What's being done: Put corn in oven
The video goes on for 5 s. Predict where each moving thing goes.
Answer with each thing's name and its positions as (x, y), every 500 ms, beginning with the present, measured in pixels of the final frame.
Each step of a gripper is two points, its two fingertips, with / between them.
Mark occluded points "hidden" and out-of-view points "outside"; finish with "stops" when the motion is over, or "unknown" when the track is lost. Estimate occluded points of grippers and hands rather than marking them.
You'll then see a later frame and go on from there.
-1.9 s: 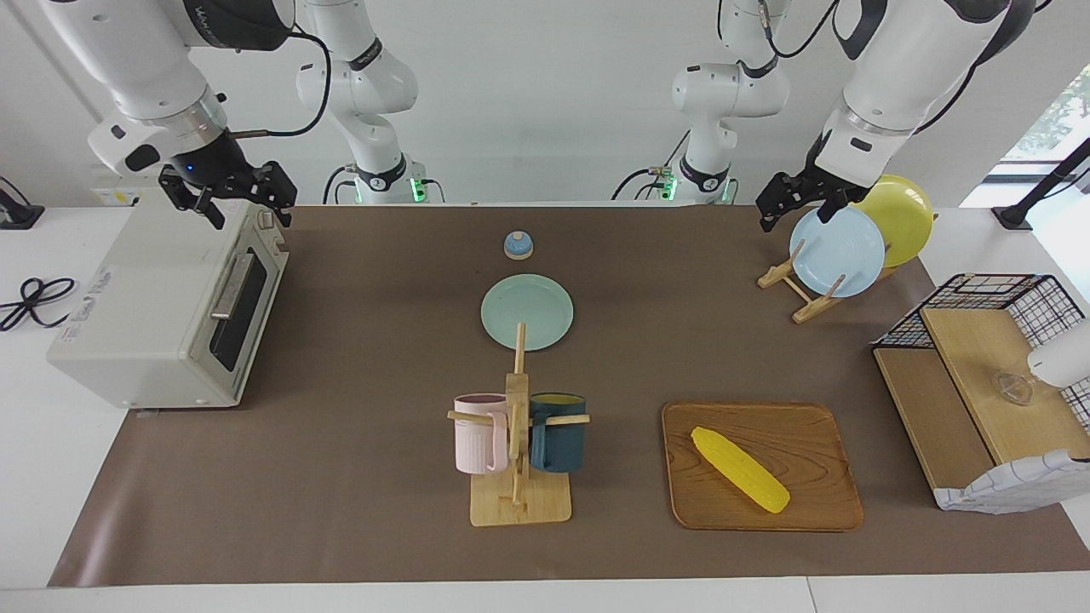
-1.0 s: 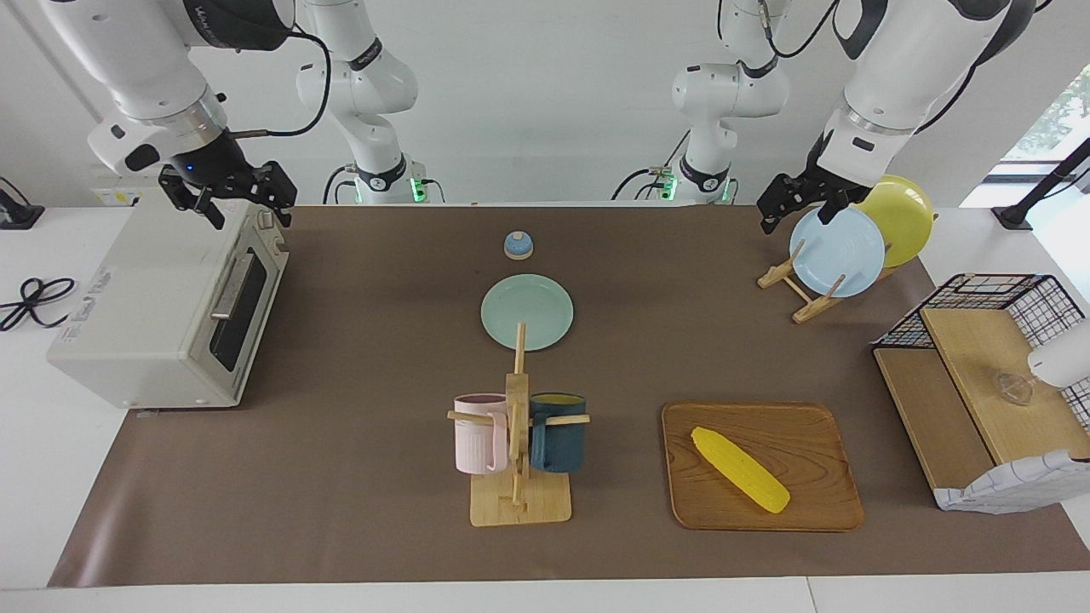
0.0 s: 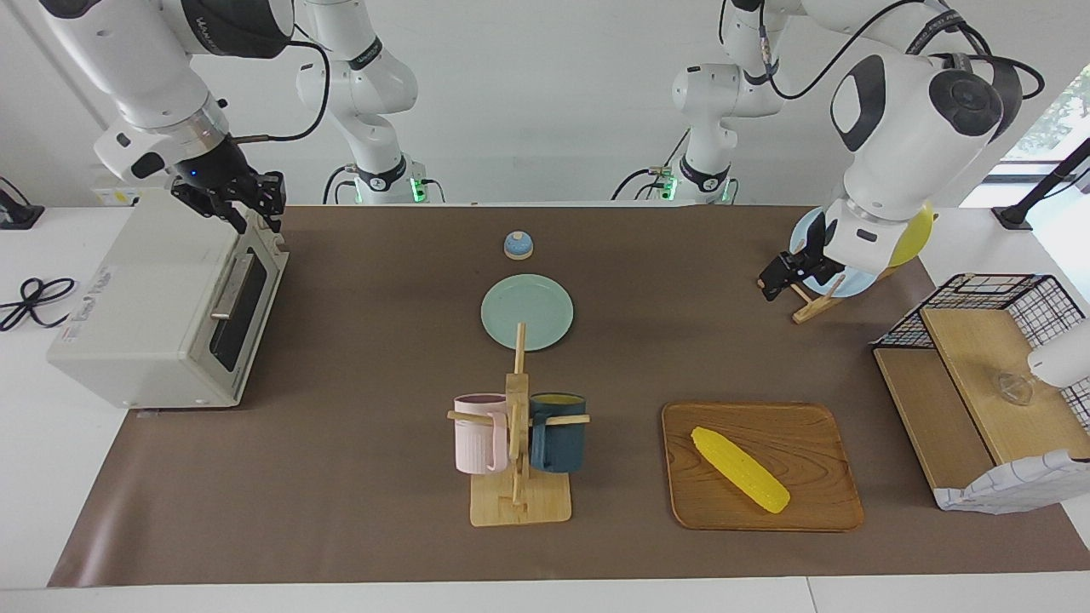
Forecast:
yellow corn cob: (741, 470) (741, 470) (741, 470) (741, 470) (741, 470) (741, 470) (741, 470) (741, 470) (743, 466) (749, 465) (750, 448)
oven door with glass window: (240, 313) (240, 313) (240, 313) (240, 313) (240, 313) (240, 313) (240, 313) (240, 313) (241, 313) (247, 313) (266, 317)
robot's left gripper: (774, 295)/(822, 279) (777, 354)/(815, 328) (789, 425)/(809, 383) (779, 463)/(789, 416) (761, 463)/(772, 418) (752, 478)/(761, 433) (749, 483)/(756, 439) (734, 479)/(744, 437) (736, 477)/(745, 439) (738, 472)/(744, 448) (744, 464)/(751, 439)
robot's right gripper: (241, 228)/(275, 227) (254, 232)/(254, 232) (251, 243)/(252, 243) (243, 252)/(244, 252) (253, 276)/(253, 276) (238, 277)/(238, 277) (233, 276)/(233, 276) (233, 276)/(233, 276) (233, 276)/(233, 276) (245, 280)/(245, 280) (303, 300)/(303, 300)

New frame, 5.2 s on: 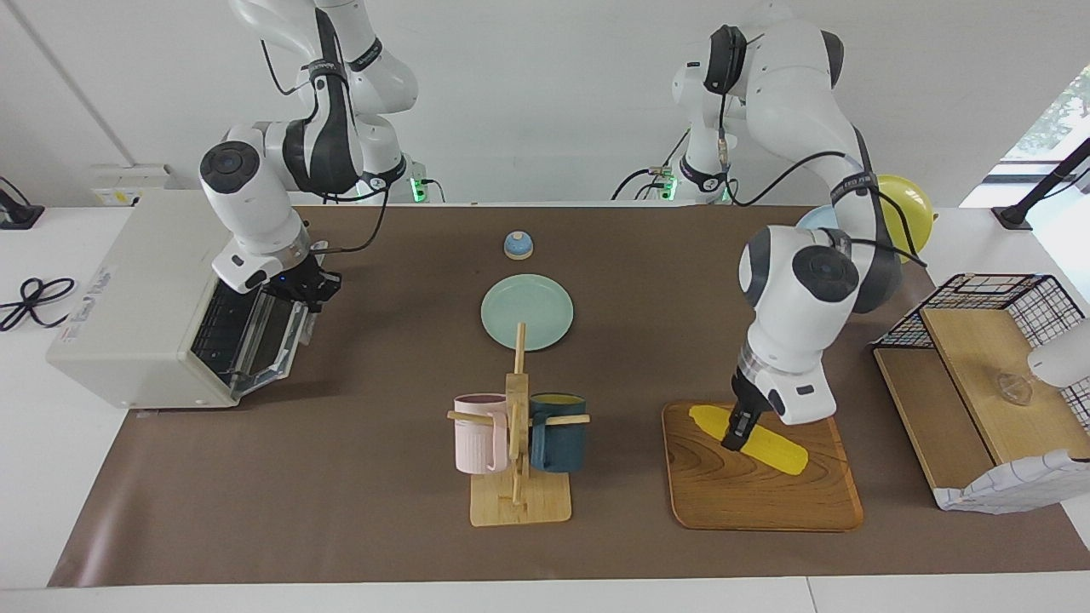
yellow corn cob: (749, 439) (664, 355) (581, 309) (548, 293) (542, 297) (536, 310) stops
oven door with glass window: (274, 318) (285, 326) (292, 332) stops
robot's left gripper: (732, 443)/(741, 419) (620, 344)/(640, 328) (542, 298)/(565, 291) (530, 283)/(554, 282) (525, 288)/(549, 290) (521, 298)/(545, 300) (518, 297)/(547, 299) (518, 289)/(562, 292) (622, 289)/(668, 281) (723, 283)/(768, 271) (754, 259)/(800, 245)
robot's right gripper: (315, 310)/(316, 310) (329, 321)/(330, 321) (343, 335)/(344, 335) (346, 338)/(346, 338) (354, 335)/(355, 335) (356, 335)/(364, 334) (341, 336)/(375, 331) (341, 334)/(388, 327) (407, 313)/(456, 308) (535, 307)/(582, 307) (559, 316)/(601, 313)

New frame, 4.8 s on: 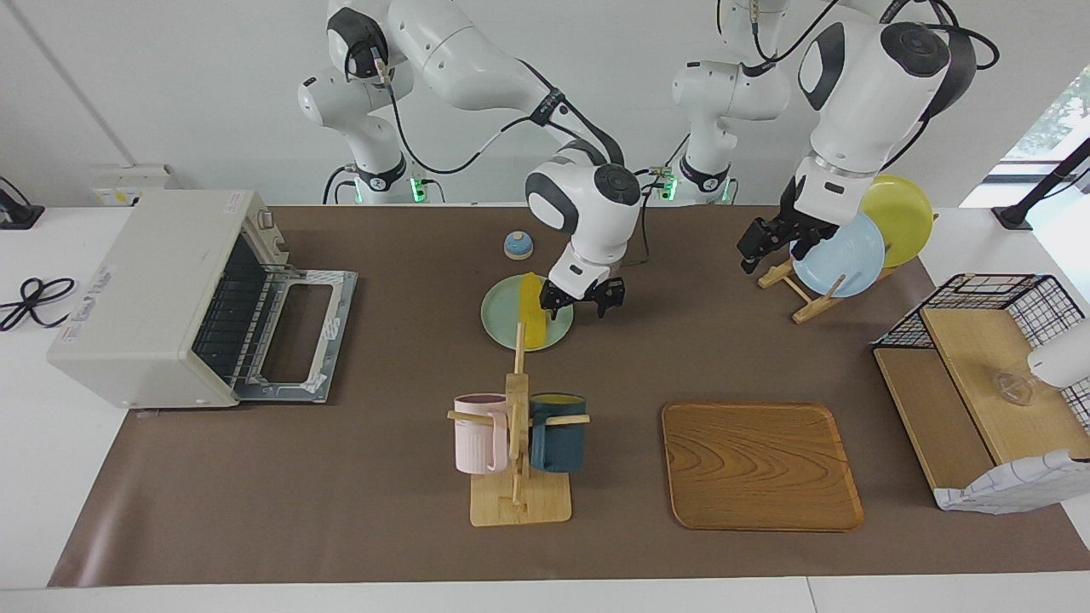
yellow corn cob: (533, 310) (533, 310) (527, 310) (511, 310) (438, 313) (332, 310) (263, 319) (252, 322) (250, 323) (243, 320) (242, 318)
light green plate: (526, 312) (526, 312) (520, 313) (505, 314) (436, 314) (340, 310) (264, 314) (248, 317) (245, 318) (238, 315) (236, 314)
robot's left gripper: (752, 270)/(797, 257) (753, 243)/(802, 230) (760, 217)/(813, 211) (759, 243)/(811, 236) (757, 246)/(809, 239) (753, 245)/(805, 239) (753, 245)/(805, 238) (755, 242)/(807, 235) (751, 229)/(804, 223) stops
robot's right gripper: (554, 319)/(597, 317) (553, 314)/(593, 311) (562, 313)/(575, 312) (550, 311)/(551, 311) (475, 319)/(476, 319) (375, 297)/(377, 297) (315, 311)/(316, 311) (296, 311)/(298, 311) (280, 309)/(281, 309) stops

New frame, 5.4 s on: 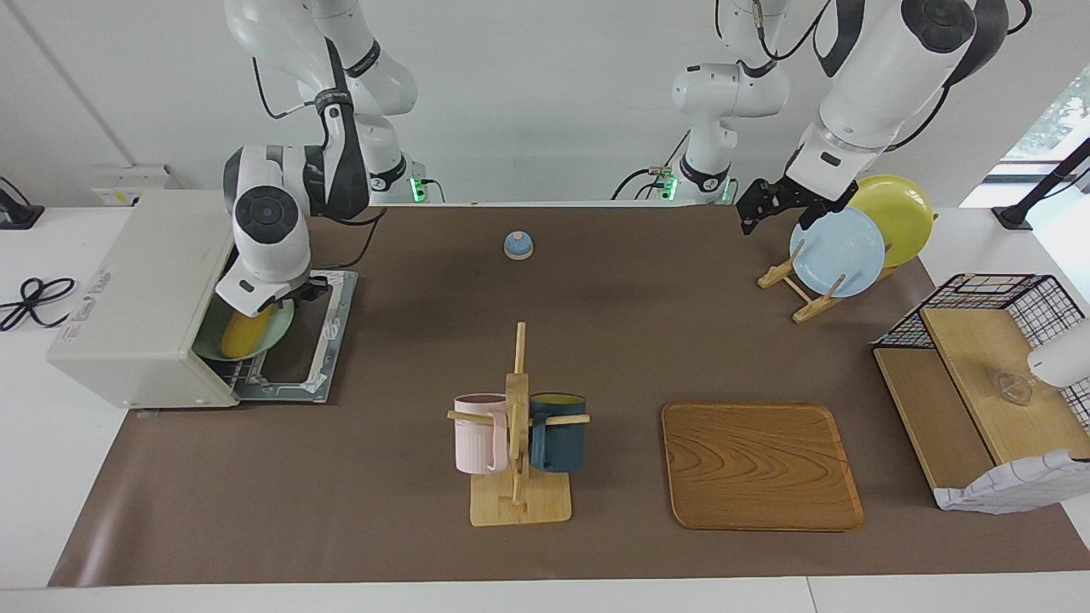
light green plate: (242, 315) (242, 317) (242, 317) (242, 317) (242, 317) (242, 317) (223, 313) (202, 310) stops
oven door with glass window: (296, 335) (296, 335) (296, 335) (296, 335) (296, 335) (296, 335) (276, 322) (248, 314) stops
robot's right gripper: (280, 305)/(292, 304) (309, 312)/(318, 311) (367, 327)/(367, 327) (361, 330)/(361, 330) (350, 332)/(350, 332) (346, 333)/(347, 333) (326, 315)/(327, 315) (248, 286)/(249, 286) (238, 275)/(239, 275) (235, 226)/(251, 226) (240, 211)/(295, 209)

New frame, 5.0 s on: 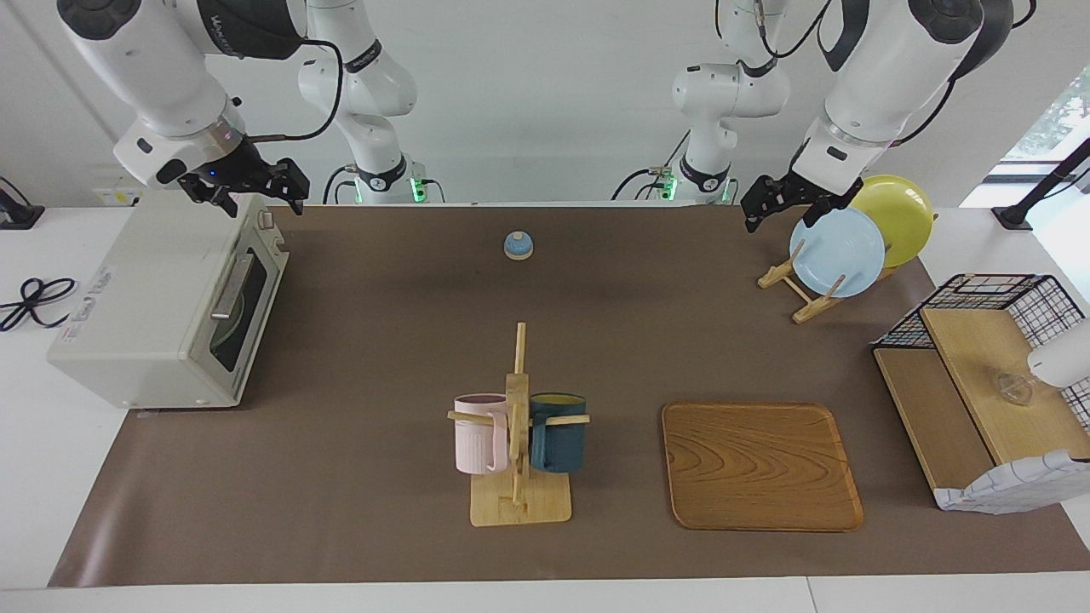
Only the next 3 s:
robot's right gripper: (237, 211)/(295, 210) (217, 216)/(281, 215) (226, 222)/(291, 221) (217, 218)/(283, 219) (215, 216)/(280, 217) (206, 211)/(270, 214) (205, 213)/(270, 215)

